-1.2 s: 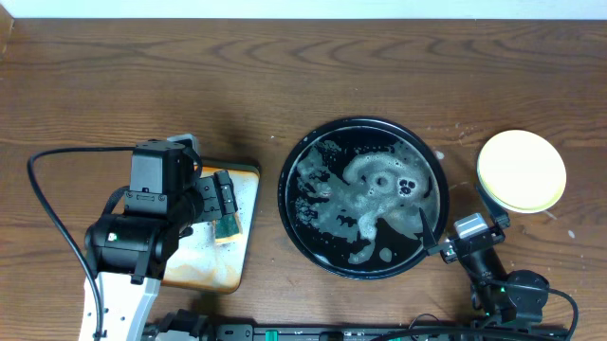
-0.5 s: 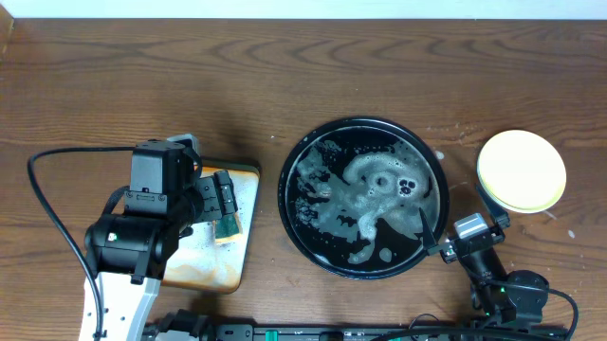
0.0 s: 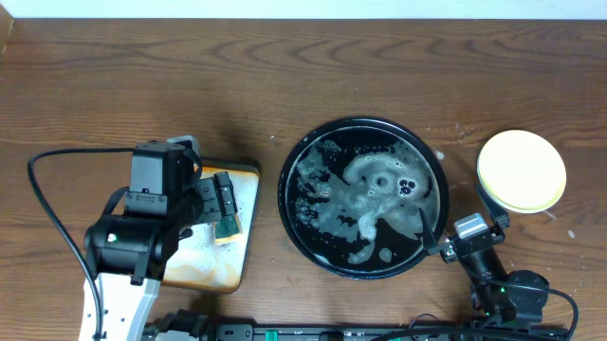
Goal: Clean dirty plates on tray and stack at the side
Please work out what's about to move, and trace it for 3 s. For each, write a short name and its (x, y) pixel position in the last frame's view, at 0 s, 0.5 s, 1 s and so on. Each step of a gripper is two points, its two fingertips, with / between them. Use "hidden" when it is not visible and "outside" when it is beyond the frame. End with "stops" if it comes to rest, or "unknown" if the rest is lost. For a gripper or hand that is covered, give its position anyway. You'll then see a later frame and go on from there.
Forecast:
robot's left gripper: (192, 187)/(234, 181) (157, 161)/(205, 157) (160, 191)/(205, 189) (173, 196)/(214, 193) stops

